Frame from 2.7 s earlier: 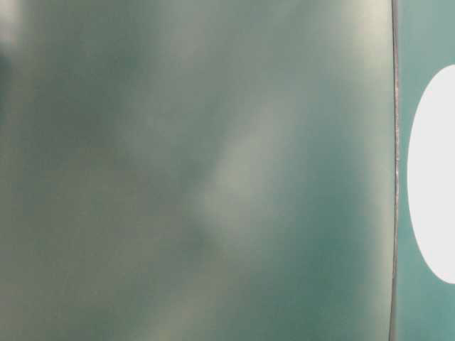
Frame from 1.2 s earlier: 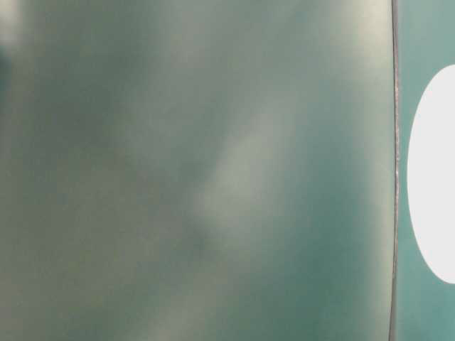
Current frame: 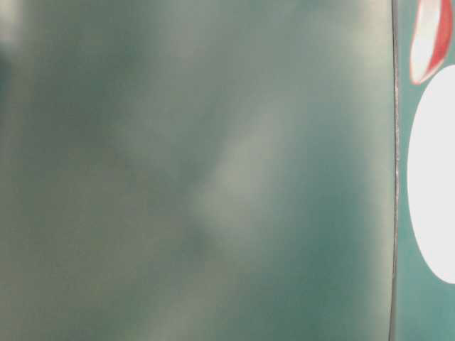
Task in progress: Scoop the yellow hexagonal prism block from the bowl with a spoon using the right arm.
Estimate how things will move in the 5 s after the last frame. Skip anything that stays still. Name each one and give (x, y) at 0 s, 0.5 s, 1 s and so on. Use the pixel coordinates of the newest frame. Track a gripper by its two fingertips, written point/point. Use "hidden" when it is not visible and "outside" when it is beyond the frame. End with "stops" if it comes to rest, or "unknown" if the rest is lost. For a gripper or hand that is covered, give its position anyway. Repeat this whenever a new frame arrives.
red plastic spoon: (429, 7) (384, 25) (358, 40) (373, 69) (388, 97) (405, 100) (421, 98) (437, 99) (440, 122) (437, 145) (433, 156)
robot's right gripper: outside outside (321, 3)/(328, 15) (334, 35)/(341, 43) (357, 80)/(361, 82) (374, 90)/(372, 90) (407, 90)/(400, 90) (428, 104)/(418, 102) (431, 132)/(421, 126) (420, 154)/(411, 146) (414, 164)/(405, 155)

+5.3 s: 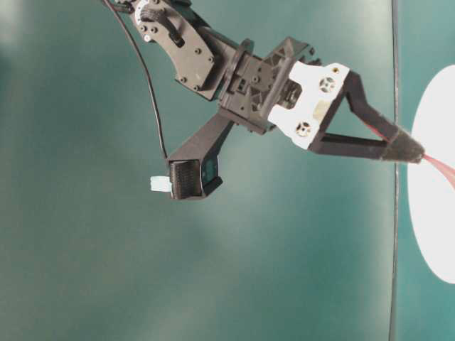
red plastic spoon: (432, 161) (434, 165) (445, 155) (444, 130) (443, 114) (437, 117) (402, 134) (349, 141) (308, 145) stops
yellow hexagonal block: hidden hidden hidden hidden hidden hidden (411, 197) (352, 199) (310, 198) stops
robot's right gripper: (415, 167)/(406, 158) (416, 172)/(407, 162) (435, 161)/(424, 152) (433, 129)/(423, 122) (431, 108)/(421, 103) (431, 107)/(420, 102) (390, 116)/(383, 111) (320, 115)/(323, 112) (282, 120)/(290, 117) stops

